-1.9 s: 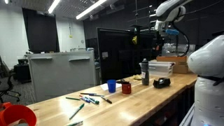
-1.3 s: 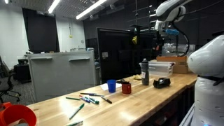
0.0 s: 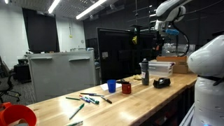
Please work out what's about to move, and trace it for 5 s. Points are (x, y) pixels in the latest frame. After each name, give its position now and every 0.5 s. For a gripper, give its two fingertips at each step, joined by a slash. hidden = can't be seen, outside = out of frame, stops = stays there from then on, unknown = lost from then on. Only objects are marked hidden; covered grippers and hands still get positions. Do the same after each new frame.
gripper: (159, 52)/(154, 53) (158, 52)/(153, 52) (148, 45)/(142, 43) (141, 43)/(135, 39) (143, 45)/(136, 42) (148, 44)/(140, 43) (150, 46)/(142, 45) (149, 47)/(141, 46) (149, 48)/(140, 48) (150, 50)/(141, 50) (149, 49)/(141, 48)

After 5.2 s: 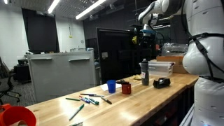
gripper: (149, 49)/(140, 48) (149, 48)/(141, 46) (150, 49)/(142, 48) (151, 51)/(143, 51) (153, 52)/(144, 52) (153, 53)/(145, 52) (154, 53)/(147, 54) (155, 53)/(148, 54) (157, 55)/(151, 58) (158, 57)/(153, 60) (167, 55)/(162, 59)

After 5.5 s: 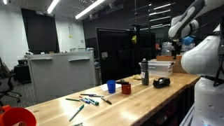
gripper: (178, 55)/(175, 59) (178, 55)/(174, 59) (178, 55)/(174, 59) (178, 55)/(174, 59) (177, 54)/(174, 59) (172, 51)/(167, 54) (164, 52)/(160, 55) (162, 54)/(155, 56) (159, 52)/(152, 55) (157, 50)/(149, 53) (156, 47)/(148, 51)

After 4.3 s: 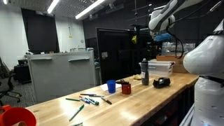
gripper: (157, 51)/(150, 53) (156, 48)/(148, 52) (155, 46)/(147, 51) (151, 45)/(142, 48) (151, 42)/(141, 44) (154, 42)/(144, 44) stops

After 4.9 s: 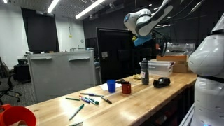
gripper: (154, 41)/(145, 45) (151, 45)/(142, 48) (145, 53)/(135, 56) (149, 61)/(139, 64) (148, 68)/(140, 70) (142, 70)/(136, 70) (134, 67)/(127, 66) (131, 68)/(123, 65) (132, 70)/(125, 68) (135, 74)/(127, 72) (139, 74)/(132, 72)

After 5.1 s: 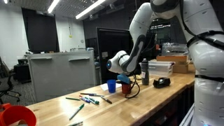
red mug: (126, 89) (126, 89) (126, 88) (127, 88) (127, 86) (127, 84) (131, 83) (138, 83) stops
gripper: (139, 74)/(132, 72) (140, 74)/(134, 72) (141, 73)/(134, 71) (141, 71)/(135, 69) (141, 69)/(135, 67) (141, 62)/(135, 60) (141, 61)/(135, 59) (142, 61)/(135, 59) (143, 63)/(136, 61) (143, 66)/(136, 64) (145, 72)/(138, 70)

